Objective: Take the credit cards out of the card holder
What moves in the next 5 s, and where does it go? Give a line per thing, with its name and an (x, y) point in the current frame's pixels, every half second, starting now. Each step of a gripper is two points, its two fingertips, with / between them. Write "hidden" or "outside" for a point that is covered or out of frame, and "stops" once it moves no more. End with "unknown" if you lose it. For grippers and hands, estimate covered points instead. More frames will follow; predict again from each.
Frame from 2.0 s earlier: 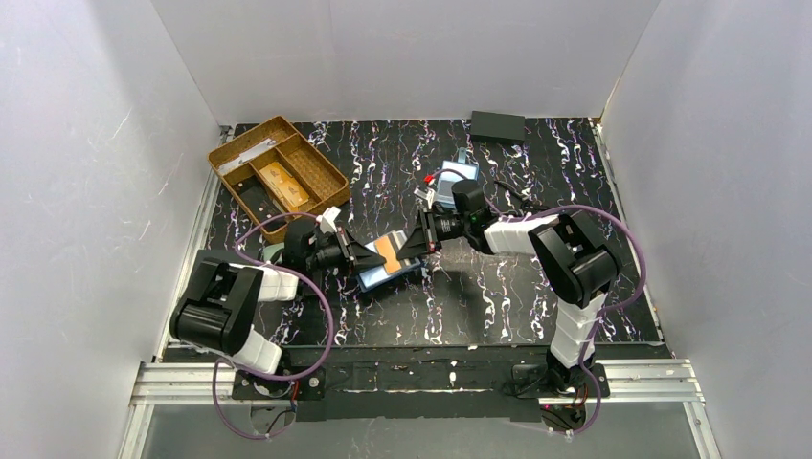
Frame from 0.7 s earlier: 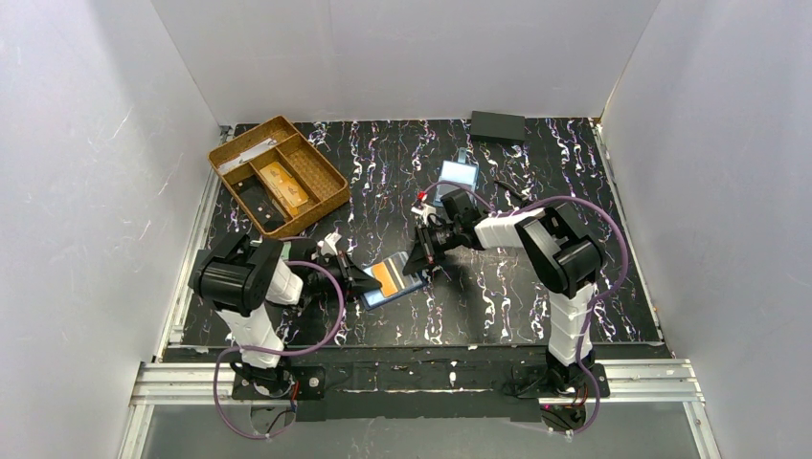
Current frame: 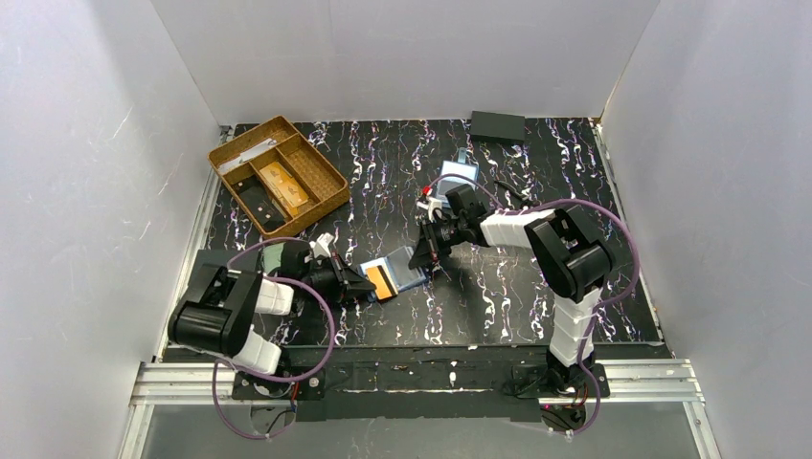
orange credit card: (379, 282) (378, 278) (392, 256) (397, 256) (424, 217) (443, 227) (455, 241) (451, 242) (437, 236) (425, 230) (420, 229)
robot's left gripper: (375, 286)/(376, 286) (375, 281)/(376, 281) (385, 264)/(386, 263) (388, 260)/(391, 256) (383, 245)/(383, 226) (416, 245)/(416, 220) (440, 249)/(441, 232) (453, 243)/(453, 241) (444, 246)/(444, 245) (413, 224)/(413, 224) (411, 228)/(411, 228)
robot's right gripper: (410, 265)/(410, 265) (407, 258)/(417, 251) (400, 263)/(406, 253) (399, 255)/(399, 255) (429, 217)/(429, 217) (464, 229)/(464, 229) (462, 241)/(462, 241) (460, 248)/(460, 248) (470, 266)/(467, 231) (441, 268)/(454, 237) (424, 247)/(432, 232)

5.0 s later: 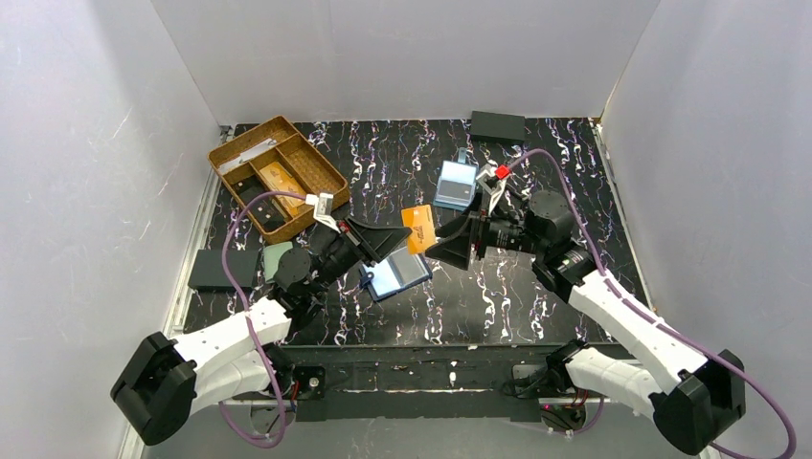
orange credit card: (420, 228) (424, 235) (433, 259) (444, 274) (435, 273) (410, 262) (298, 198) (298, 191) (291, 191) stops
robot's left gripper: (410, 227)/(410, 227) (410, 228)/(414, 231) (377, 240)/(400, 263) (409, 253)/(427, 276) (434, 262)/(439, 271) (412, 261)/(413, 262) (315, 184)/(316, 185) (298, 188)/(299, 188) (294, 194)/(295, 195) (286, 189)/(292, 192) (259, 163)/(290, 169)
robot's right gripper: (425, 249)/(434, 232) (426, 238)/(426, 238) (438, 261)/(438, 261) (452, 274)/(452, 274) (451, 273)/(451, 273) (457, 279)/(456, 252) (474, 278)/(479, 258) (476, 278)/(480, 257) stops

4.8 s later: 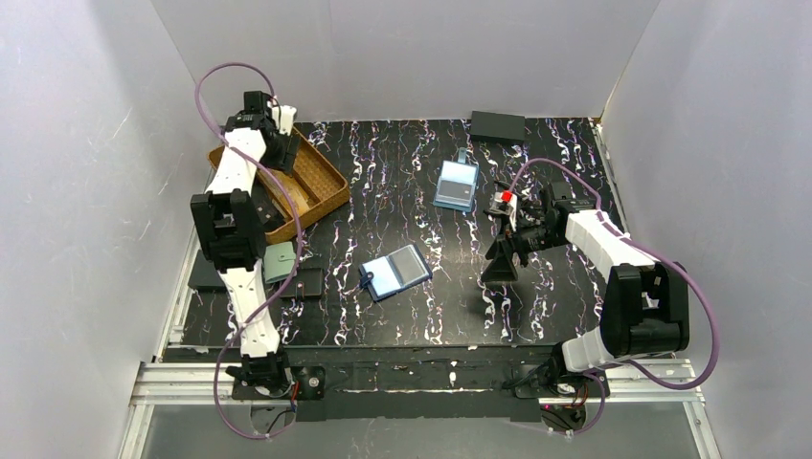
blue card holder: (396, 273) (396, 273) (396, 273) (396, 273) (396, 273) (396, 273) (396, 273) (397, 272) (409, 271) (443, 276) (451, 278)
robot's left gripper: (266, 168)/(288, 173) (252, 146)/(291, 142) (307, 219)/(331, 207) (346, 273)/(372, 270) (356, 297)/(385, 299) (362, 294)/(395, 295) (389, 277)/(415, 268) (395, 275)/(412, 267) (407, 273)/(416, 269) (440, 280)/(447, 278) (444, 276)/(453, 274)
robot's right gripper: (481, 277)/(485, 257) (486, 277)/(490, 256) (493, 276)/(497, 251) (499, 280)/(506, 254) (499, 278)/(510, 251) (498, 278)/(510, 252) (498, 277)/(510, 251) (498, 277)/(509, 252) (498, 277)/(509, 252) (492, 277)/(502, 257) (485, 268)/(495, 253)

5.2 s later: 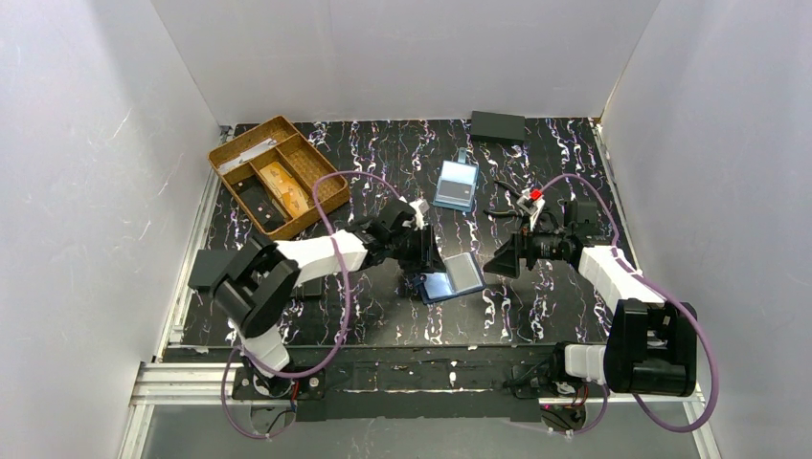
robot's left gripper: (435, 271)/(445, 269) (403, 268)/(432, 265) (407, 275)/(434, 272) (435, 278)/(459, 278) (441, 283)/(455, 281) (444, 284)/(454, 283) stops
robot's right gripper: (484, 266)/(494, 253) (482, 258)/(493, 248) (481, 257)/(493, 250) (464, 261)/(474, 259) (465, 260)/(472, 260) (466, 263)/(472, 263) stops

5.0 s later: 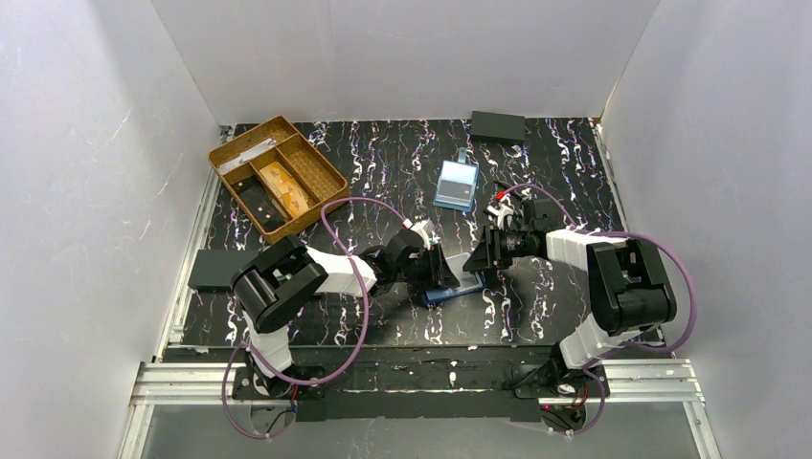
blue card holder: (452, 278) (452, 278) (452, 278) (451, 278) (450, 279) (447, 279) (443, 278) (438, 276) (435, 275) (439, 272) (443, 266)
robot's left gripper: (448, 285)/(458, 283) (448, 285)/(458, 283) (449, 285)/(459, 283) (449, 285)/(468, 282) (448, 285)/(469, 282) (441, 287)/(461, 281) (427, 281)/(445, 272) (414, 276)/(429, 267) (417, 273)/(418, 273) (429, 268)/(429, 268) (434, 261)/(434, 261)
robot's right gripper: (463, 267)/(470, 268) (464, 267)/(472, 267) (461, 269)/(468, 270) (455, 270)/(460, 272) (439, 261)/(444, 263) (439, 266)/(444, 266) (451, 279)/(454, 278) (452, 278)/(456, 279) (451, 280)/(456, 279) (453, 281)/(455, 278) (454, 270)/(457, 270)

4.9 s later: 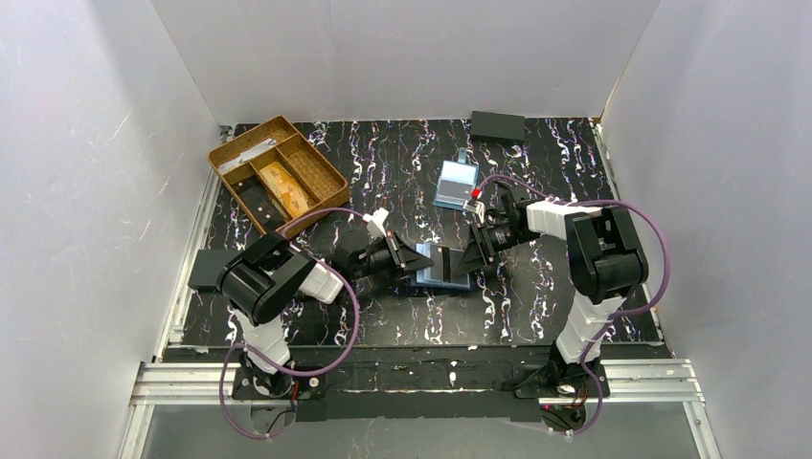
black credit card: (450, 265) (455, 265) (458, 264) (457, 266) (459, 266) (460, 266) (461, 265) (462, 264) (458, 266) (378, 228) (303, 204)
robot's left gripper: (433, 262)/(433, 261) (438, 259)/(439, 259) (443, 259)/(443, 259) (431, 269)/(431, 268) (412, 273)/(420, 266) (398, 261)/(419, 254) (430, 264)/(450, 256) (447, 270)/(459, 267) (459, 268)/(459, 268) (382, 236)/(383, 235) (294, 202)/(295, 201)
robot's right gripper: (453, 272)/(457, 271) (454, 265)/(455, 267) (456, 263)/(456, 263) (462, 272)/(462, 272) (465, 270)/(465, 270) (466, 270)/(466, 270) (466, 268)/(466, 268) (466, 269)/(466, 269) (468, 269)/(467, 267) (470, 270)/(470, 265) (472, 269)/(473, 262)

